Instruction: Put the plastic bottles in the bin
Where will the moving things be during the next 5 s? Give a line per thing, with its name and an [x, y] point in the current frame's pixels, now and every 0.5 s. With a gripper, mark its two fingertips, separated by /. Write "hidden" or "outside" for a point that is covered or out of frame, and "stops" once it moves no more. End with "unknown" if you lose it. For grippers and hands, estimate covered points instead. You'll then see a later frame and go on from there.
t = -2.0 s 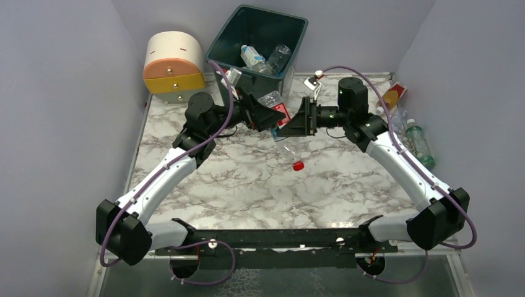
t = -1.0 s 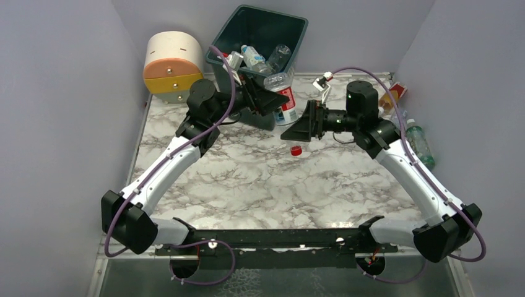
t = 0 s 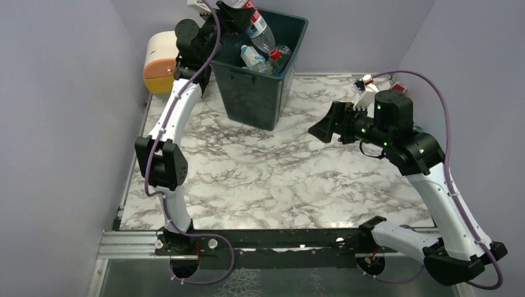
clear bottle with red label and red cap: [257, 25] [260, 36] [265, 47] stops
clear bottle with pale blue cap: hidden hidden hidden hidden [391, 124] [389, 125] [388, 126] [360, 110] [300, 111] [286, 115] [275, 116]
left gripper: [255, 10]/[248, 18] [249, 30]/[238, 44] [244, 52]/[229, 73] [244, 88]/[229, 106] [244, 98]/[230, 113] [245, 101]/[231, 115] [247, 102]/[232, 114] [255, 107]/[240, 119] [268, 109]/[252, 120] [273, 110]/[260, 119] [278, 110]/[269, 118]
right gripper: [308, 130]/[325, 140] [327, 130]/[343, 139] [349, 128]/[364, 137] [360, 123]/[374, 134] [372, 120]/[388, 134] [373, 124]/[390, 137] [372, 129]/[388, 141] [346, 124]/[361, 133] [293, 131]/[307, 136] [281, 138]/[296, 142] [271, 141]/[286, 143]

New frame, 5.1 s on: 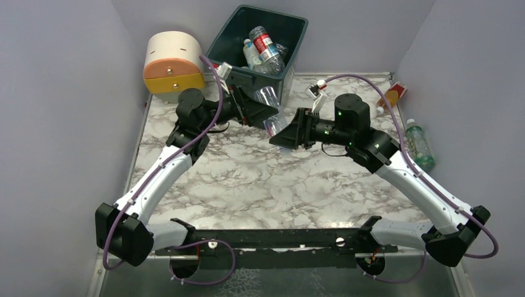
clear bottle with pale blue cap: [273, 117] [273, 115] [275, 109] [266, 57] [254, 26] [250, 54] [250, 66] stops
left gripper: [279, 110]/[270, 117] [280, 109]/[271, 116] [282, 103]/[273, 109] [268, 44]/[260, 53] [257, 15]/[248, 23] [256, 12]/[245, 25] [252, 35]/[239, 52] [250, 68]/[237, 84] [256, 95]/[241, 108] [259, 104]/[243, 116] [259, 108]/[242, 120]
right gripper: [269, 141]/[285, 144] [270, 142]/[286, 146] [276, 143]/[293, 151] [292, 146]/[311, 157] [297, 154]/[315, 164] [298, 156]/[316, 167] [313, 139]/[329, 147] [338, 122]/[354, 127] [368, 107]/[383, 113] [377, 98]/[391, 105] [372, 102]/[389, 111]

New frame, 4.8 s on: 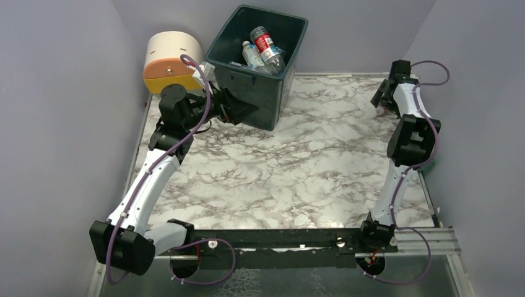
amber bottle with red label: [390, 99] [390, 99] [390, 99] [390, 99] [389, 101] [363, 119] [338, 137] [314, 162] [306, 172] stops
left gripper: [258, 107]/[242, 120] [259, 108]/[243, 120] [259, 109]/[243, 120] [259, 109]/[244, 121] [259, 109]/[244, 120] [260, 113]/[244, 124] [261, 117]/[245, 128] [263, 121]/[247, 132] [267, 123]/[252, 133] [274, 116]/[260, 124] [279, 110]/[263, 119]
right gripper: [372, 103]/[389, 111] [372, 101]/[389, 111] [372, 99]/[389, 111] [372, 98]/[389, 111] [373, 102]/[389, 114] [351, 125]/[365, 135] [328, 149]/[342, 156] [308, 181]/[322, 184] [300, 187]/[314, 188] [300, 181]/[317, 182] [302, 177]/[319, 178]

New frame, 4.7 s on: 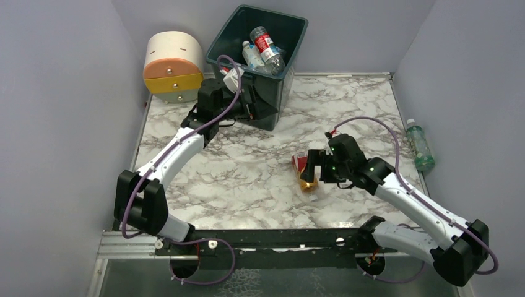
amber bottle with red label: [305, 173] [305, 173] [305, 173] [304, 174] [303, 175] [301, 174] [293, 161] [282, 144] [280, 145] [282, 140] [283, 109]
left gripper: [278, 111]/[263, 118] [279, 110]/[263, 119] [280, 109]/[263, 120] [279, 114]/[263, 124] [277, 120]/[262, 129] [277, 125]/[261, 134] [281, 128]/[267, 135] [286, 131]/[277, 136] [287, 132]/[277, 137] [290, 126]/[280, 132] [291, 95]/[281, 102]
right gripper: [301, 179]/[318, 180] [303, 176]/[320, 177] [305, 173]/[322, 175] [302, 176]/[318, 177] [297, 181]/[313, 180] [293, 183]/[309, 181] [286, 173]/[301, 172] [274, 158]/[288, 160] [271, 159]/[287, 162] [274, 161]/[291, 165] [287, 167]/[306, 174]

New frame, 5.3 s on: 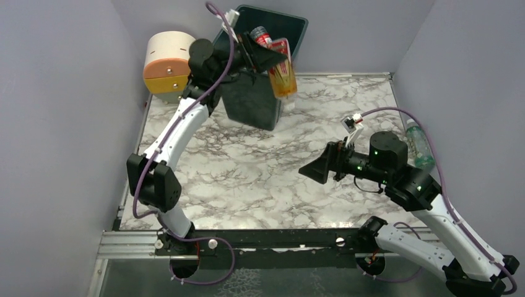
amber bottle with red label: [281, 71] [257, 27] [247, 32] [245, 42] [242, 51] [240, 57] stops
left gripper: [287, 57]/[277, 64] [258, 7]/[250, 17] [247, 19]/[238, 30] [241, 39]/[230, 52] [236, 59]/[222, 74] [237, 76]/[220, 92] [257, 90]/[238, 101] [266, 95]/[246, 105] stops
right gripper: [299, 171]/[320, 181] [294, 179]/[315, 187] [301, 173]/[323, 182] [322, 157]/[346, 171] [344, 142]/[369, 160] [363, 131]/[387, 150] [375, 134]/[393, 144] [382, 134]/[397, 141] [388, 131]/[402, 140] [383, 126]/[397, 136] [369, 120]/[384, 130]

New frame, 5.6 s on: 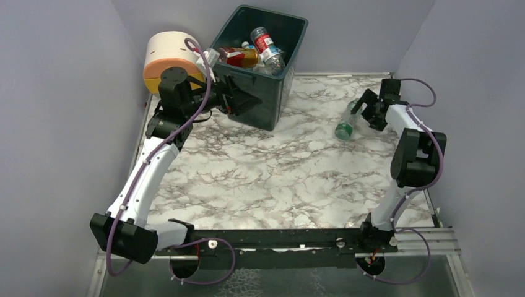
green bottle with white cap: [349, 119] [342, 117] [336, 115] [335, 114] [340, 101] [335, 91] [315, 92] [294, 92] [282, 91] [283, 85] [283, 82]
left gripper: [262, 101]/[244, 112] [261, 100]/[243, 111] [261, 100]/[243, 111] [260, 103]/[242, 114] [262, 107]/[244, 117] [262, 104]/[244, 115] [262, 101]/[244, 113] [262, 97]/[243, 110] [264, 89]/[247, 101] [271, 72]/[257, 82] [276, 62]/[263, 71]
right gripper: [352, 112]/[367, 122] [339, 114]/[356, 123] [326, 116]/[346, 123] [326, 120]/[344, 126] [331, 114]/[347, 123] [325, 109]/[341, 120] [308, 110]/[325, 119] [291, 112]/[309, 119] [280, 110]/[298, 116] [280, 104]/[297, 111] [280, 101]/[297, 107]

